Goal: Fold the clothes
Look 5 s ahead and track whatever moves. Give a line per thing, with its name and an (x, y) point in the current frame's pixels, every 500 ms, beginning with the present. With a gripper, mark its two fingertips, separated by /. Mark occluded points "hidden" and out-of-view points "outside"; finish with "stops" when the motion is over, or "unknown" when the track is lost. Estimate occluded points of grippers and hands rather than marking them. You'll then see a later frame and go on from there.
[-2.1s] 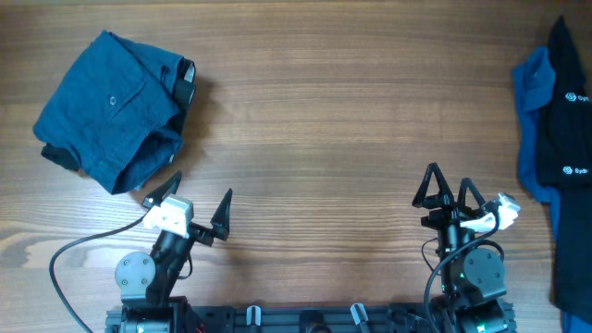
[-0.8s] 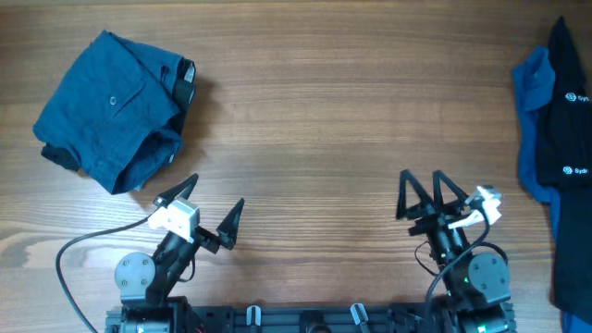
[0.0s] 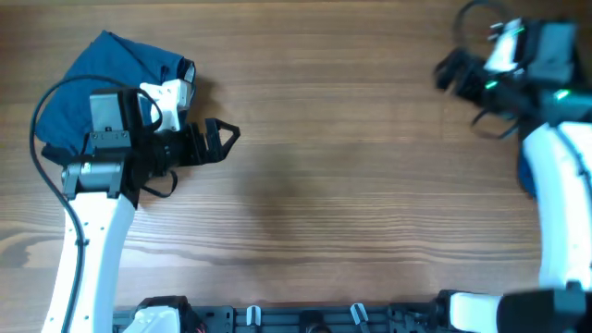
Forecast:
black polo shirt: (572, 166) (572, 166) (572, 166) (553, 141) (458, 116) (352, 137) (347, 138) (347, 138) (347, 138) (347, 138) (340, 143)
robot's left gripper: (200, 137)/(237, 133) (202, 138)/(238, 134) (203, 142)/(238, 134) (203, 142)/(238, 133) (169, 132)/(213, 135) (170, 158)/(214, 153) (238, 160)/(268, 163) (315, 152)/(334, 163) (302, 147)/(326, 157) (284, 154)/(301, 162) (280, 154)/(280, 154)
robot's right gripper: (447, 64)/(489, 85) (589, 57)/outside (567, 77)/(581, 104) outside (419, 33)/(419, 33) (368, 58)/(413, 62) (431, 115)/(464, 134) (431, 134)/(457, 156) (424, 130)/(451, 152) stops

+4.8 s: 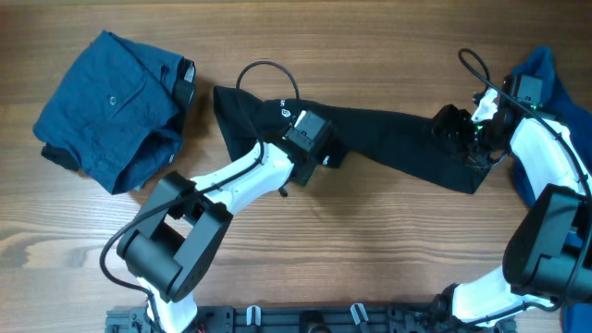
black polo shirt: (347, 138) (330, 152) (318, 160) (316, 160) (318, 158) (322, 152) (347, 155) (343, 158) (356, 171) (357, 174) (352, 160)
robot's left gripper: (289, 161)/(289, 161) (265, 135)/(265, 135) (241, 125)/(241, 125) (241, 125)/(242, 125) (241, 122)/(244, 123) (242, 124)/(247, 125) (255, 136)/(289, 145) (279, 167)/(300, 172) (279, 206)/(279, 207) (212, 156)/(212, 156) (247, 78)/(270, 83)
robot's right gripper: (424, 129)/(452, 151) (425, 135)/(455, 159) (419, 165)/(442, 184) (413, 151)/(430, 162) (400, 138)/(419, 147) (427, 121)/(427, 121) (473, 111)/(473, 111) (479, 122)/(480, 122) (492, 130)/(492, 130) (529, 120)/(529, 121) (475, 82)/(493, 96)

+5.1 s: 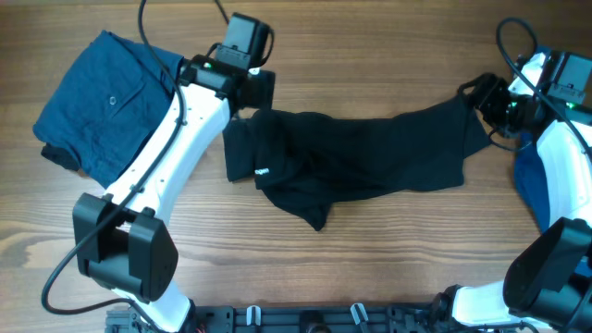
robot's left gripper: (235, 86)/(264, 91) (270, 145)/(295, 153) (285, 151)/(310, 163) (284, 153)/(305, 163) (298, 150)/(314, 161) (299, 155)/(299, 155) (279, 118)/(279, 118) (269, 105)/(269, 105) stops
robot's right gripper: (461, 90)/(483, 108) (434, 177)/(452, 194) (432, 181)/(435, 184) (474, 150)/(474, 150) (466, 154)/(471, 158) (462, 161)/(466, 165) (435, 184)/(445, 195) (420, 179)/(436, 202) (407, 174)/(421, 190) (421, 187)/(438, 207) (433, 194)/(438, 201)

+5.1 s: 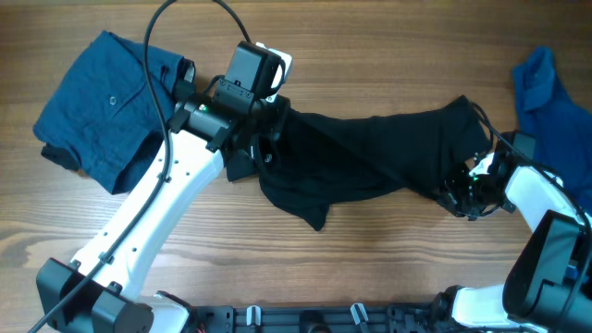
black polo shirt: (352, 156) (352, 156) (352, 156) (352, 156) (352, 155) (352, 154) (352, 154) (343, 168) (377, 175) (375, 122) (375, 139)
robot's left gripper: (268, 105)/(268, 105) (268, 105)/(268, 105) (268, 105)/(268, 105) (268, 105)/(268, 105) (263, 107)/(263, 107) (264, 102)/(264, 102) (264, 102)/(264, 102) (249, 131)/(249, 131) (178, 109)/(178, 109) (238, 27)/(238, 27) (184, 76)/(184, 76)
robot's right gripper: (431, 189)/(438, 199) (420, 188)/(434, 210) (438, 192)/(448, 211) (443, 195)/(443, 196) (473, 166)/(473, 166) (413, 180)/(424, 196) (421, 198)/(421, 198) (495, 150)/(496, 150) outside (582, 44)/(582, 44) outside

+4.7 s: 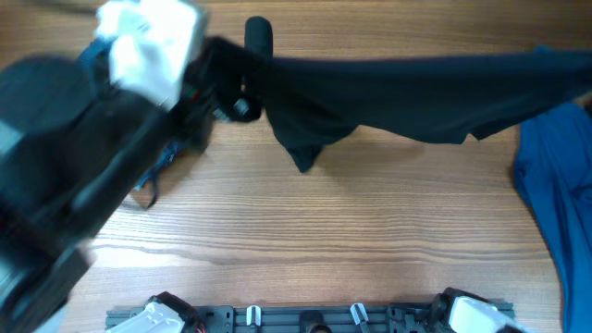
black polo shirt: (388, 93) (363, 180) (363, 168) (363, 157) (363, 153) (354, 146) (344, 139) (344, 139) (342, 136) (337, 131) (331, 130)
robot's left gripper: (209, 44)/(209, 44) (204, 48)/(204, 48) (284, 13)/(311, 28) (205, 54)/(257, 69) (280, 147)/(280, 147) (245, 136)/(245, 136) (228, 114)/(243, 111) (278, 52)/(278, 52) (283, 76)/(283, 76) (221, 65)/(222, 64) (213, 74)/(246, 65)
robot's right gripper: outside outside (480, 23)/(500, 37) (548, 47)/(575, 66) (468, 126)/(468, 126) (458, 145)/(459, 145) (457, 117)/(467, 123) (434, 79)/(434, 79) (412, 91)/(412, 91) (420, 100)/(420, 100) (466, 92)/(466, 92)

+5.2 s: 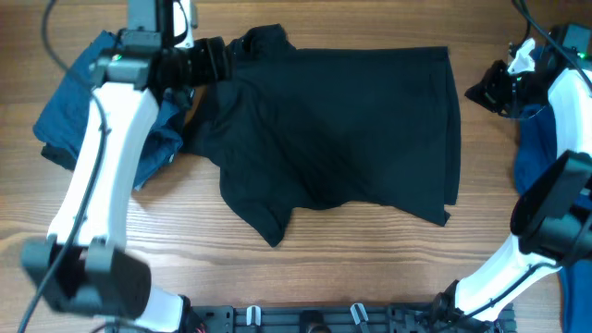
black polo shirt: (329, 130) (331, 130) (339, 129) (339, 129) (335, 131) (333, 131) (333, 131) (330, 128) (325, 134) (322, 142) (322, 144)
robot's left gripper: (196, 71)/(231, 63) (233, 150)/(264, 148) (239, 199)/(272, 195) (255, 224)/(261, 222) (228, 234)/(228, 234) (211, 220)/(216, 217) (223, 222)/(244, 213) (241, 232)/(260, 225) (232, 247)/(232, 247) (218, 214)/(218, 214) (219, 234)/(219, 234)
robot's right gripper: (467, 94)/(467, 94) (428, 130)/(428, 130) (455, 115)/(455, 115) (460, 102)/(463, 105) (423, 151)/(423, 151) (440, 142)/(455, 157) (431, 212)/(443, 225) (469, 166)/(469, 166) (466, 178)/(467, 178) (452, 173)/(453, 174) (445, 183)/(445, 183)

